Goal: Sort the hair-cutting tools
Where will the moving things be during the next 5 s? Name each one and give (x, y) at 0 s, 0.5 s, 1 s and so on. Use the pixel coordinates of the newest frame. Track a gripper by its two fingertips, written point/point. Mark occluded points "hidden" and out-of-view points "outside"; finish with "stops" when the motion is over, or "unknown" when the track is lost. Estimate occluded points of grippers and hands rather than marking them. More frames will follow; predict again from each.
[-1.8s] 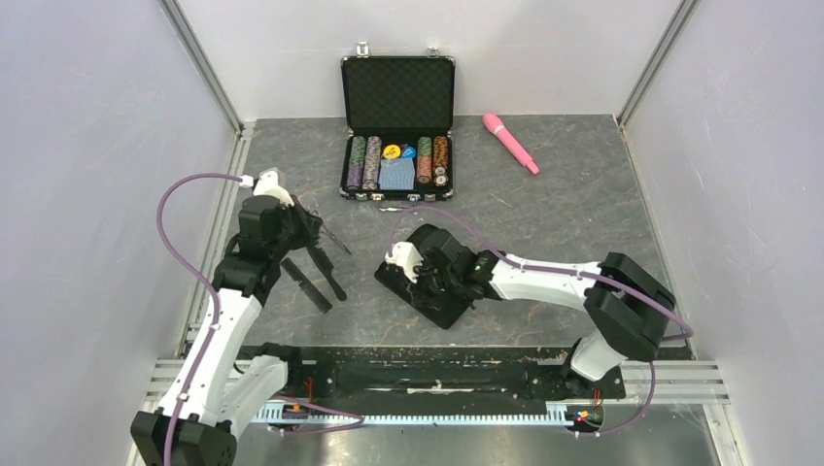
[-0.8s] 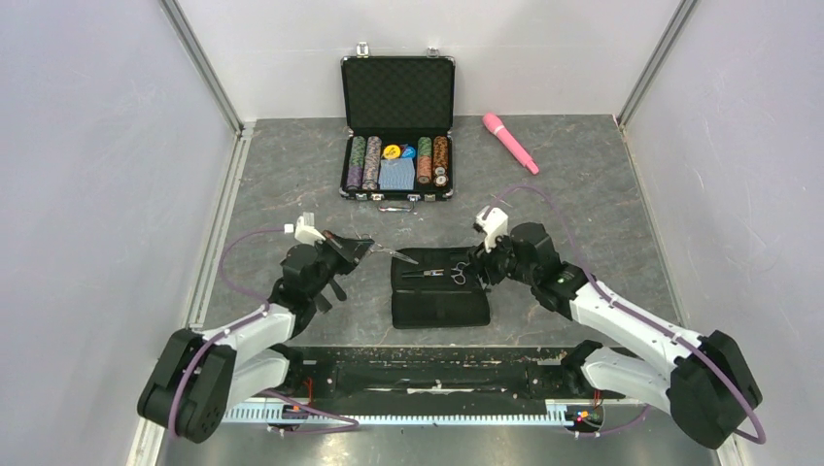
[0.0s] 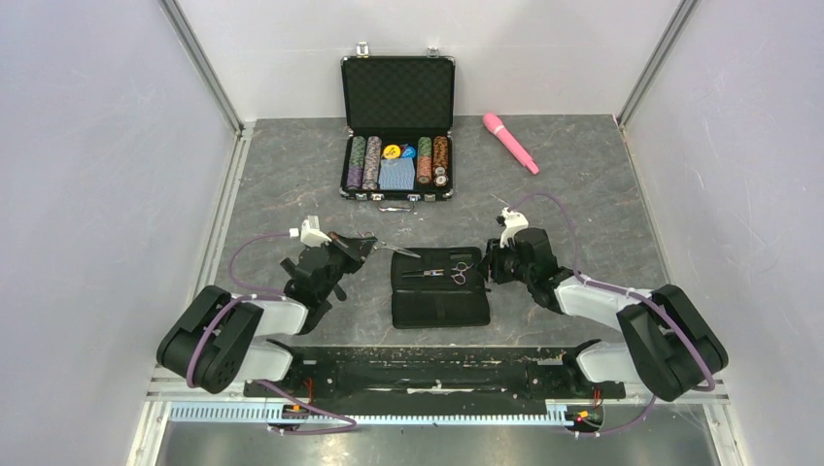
silver scissors: (394, 250) (395, 252) (397, 253) (397, 260) (397, 265) (398, 265) (398, 265) (400, 265) (406, 264) (412, 263) (413, 263)
robot's left gripper: (375, 238)/(375, 238) (378, 239)/(378, 239) (382, 244)/(382, 244) (386, 262)/(393, 251) (357, 261)/(375, 242) (356, 257)/(373, 247) (356, 270)/(374, 260) (362, 266)/(374, 260) (371, 260)/(380, 255) (380, 259)/(387, 256) (385, 267)/(396, 263)

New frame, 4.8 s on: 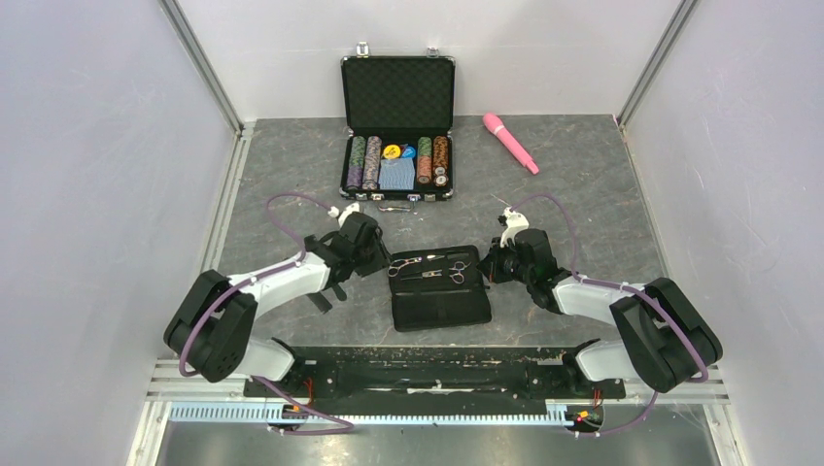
black zip tool case: (440, 287) (440, 287) (439, 287) (439, 287) (438, 288) (438, 288) (438, 288) (448, 283) (467, 278) (454, 277) (442, 275)
silver scissors: (413, 263) (413, 263) (414, 262) (416, 261) (422, 261) (426, 260) (427, 261) (435, 256) (450, 251) (446, 248) (441, 245)
silver scissors: (444, 273) (444, 273) (443, 273) (443, 273) (442, 273) (442, 273) (443, 272) (451, 268) (468, 263) (461, 263) (453, 262)
robot's left gripper: (382, 264)/(392, 259) (386, 271)/(394, 268) (386, 268)/(390, 267) (390, 267)/(391, 267) (401, 267)/(401, 267) (410, 268)/(413, 268) (410, 263)/(414, 263) (387, 238)/(416, 236) (324, 236)/(358, 224) (304, 239)/(340, 227) (303, 240)/(338, 227)
robot's right gripper: (478, 265)/(478, 265) (478, 265)/(478, 265) (478, 265)/(478, 265) (477, 266)/(477, 266) (477, 266)/(477, 266) (476, 266)/(476, 266) (475, 266)/(475, 266) (482, 261)/(482, 261) (502, 252)/(512, 254) (501, 282)/(517, 281) (469, 302)/(482, 299)

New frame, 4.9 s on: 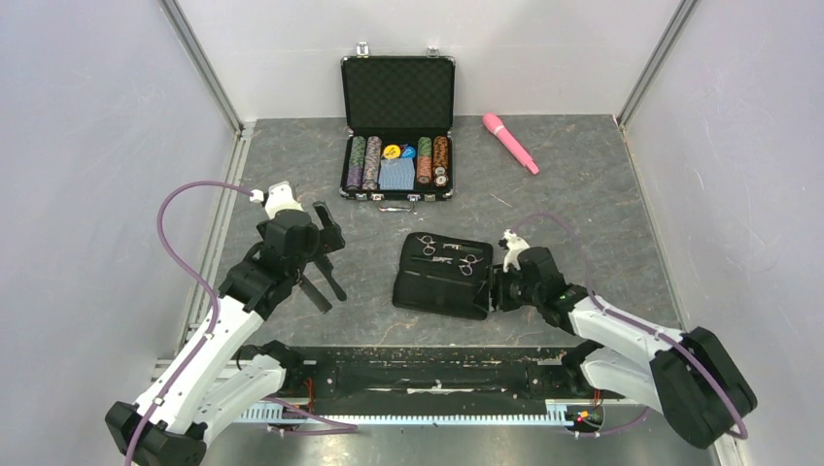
straight black comb: (306, 284) (306, 284) (306, 284) (306, 284) (306, 284) (306, 284) (306, 284) (306, 284) (306, 284) (304, 281) (330, 269)
robot's left gripper: (302, 239)/(337, 227) (305, 249)/(339, 235) (306, 285)/(335, 267) (308, 311)/(329, 295) (316, 311)/(332, 299) (318, 314)/(332, 304) (320, 314)/(332, 305) (320, 314)/(330, 305) (320, 314)/(331, 305) (320, 313)/(327, 306) (316, 286)/(323, 280)
robot's right gripper: (474, 300)/(488, 297) (462, 286)/(480, 279) (487, 252)/(515, 244) (494, 251)/(525, 244) stops

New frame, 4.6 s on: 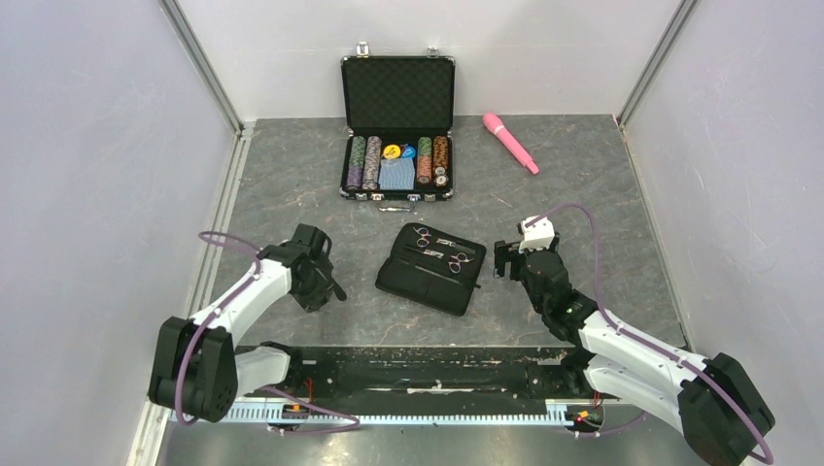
straight black comb: (304, 281) (340, 264) (376, 248) (403, 243) (422, 246) (439, 248) (440, 248) (443, 249) (460, 255) (472, 266) (481, 272)
robot's left gripper: (318, 306)/(325, 300) (318, 284)/(326, 278) (360, 271)/(370, 270) (396, 274)/(405, 278) (408, 278)/(417, 283) (409, 281)/(417, 287) (409, 280)/(417, 286) (409, 280)/(417, 285) (382, 265)/(409, 277) (370, 275)/(383, 276) (378, 294)/(387, 294)
robot's right gripper: (496, 249)/(530, 243) (491, 250)/(524, 242) (469, 242)/(499, 230) (453, 224)/(478, 211) (448, 221)/(469, 213) (455, 211)/(461, 209) (456, 209)/(460, 208) (458, 210)/(459, 210) (481, 217)/(481, 217) (499, 238)/(499, 238) (510, 249)/(510, 249)

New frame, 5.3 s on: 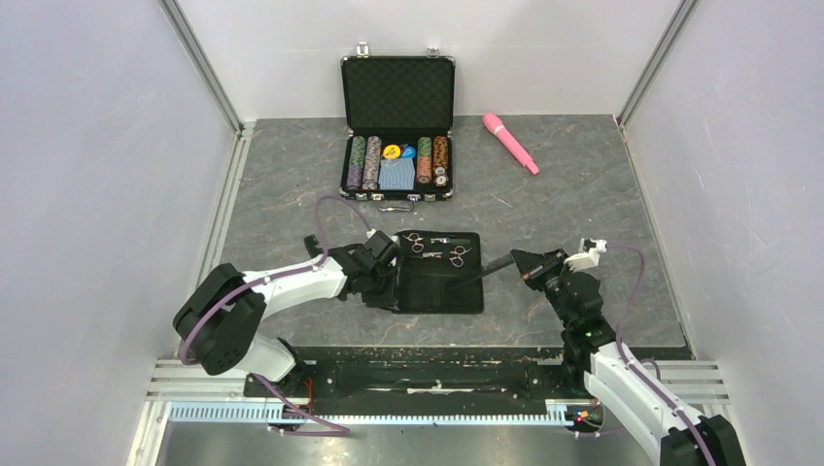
straight black comb: (483, 272) (483, 270) (481, 270) (480, 270) (479, 272) (477, 278) (476, 280) (472, 282) (466, 282) (460, 282) (453, 280)
robot's right gripper: (513, 250)/(513, 251) (515, 249)/(515, 249) (512, 251)/(512, 251) (509, 250)/(509, 250) (507, 253)/(509, 254) (502, 263)/(510, 269) (504, 266)/(526, 272) (502, 277)/(526, 276) (493, 280)/(516, 279) (484, 281)/(507, 280) (474, 275)/(497, 272)

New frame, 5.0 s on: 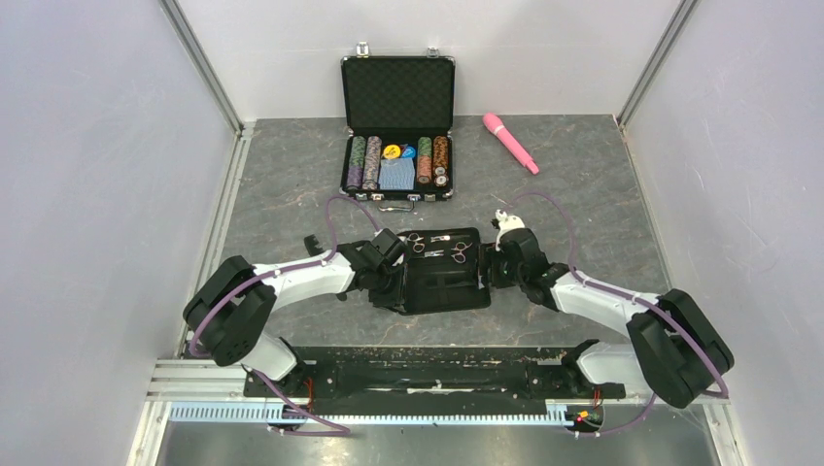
robot's left gripper: (398, 309)/(405, 309) (398, 309)/(405, 309) (398, 309)/(405, 309) (398, 309)/(405, 309) (398, 309)/(405, 309) (398, 309)/(405, 309) (398, 308)/(405, 309) (389, 302)/(408, 302) (339, 271)/(372, 263) (304, 254)/(336, 239) (297, 247)/(325, 233)
robot's right gripper: (473, 275)/(496, 271) (465, 272)/(490, 267) (470, 269)/(496, 264) (470, 277)/(496, 272) (466, 282)/(491, 276) (456, 283)/(480, 276) (451, 278)/(476, 271) (460, 263)/(488, 256) (473, 260)/(505, 253) (487, 256)/(523, 250) (498, 258)/(536, 255)

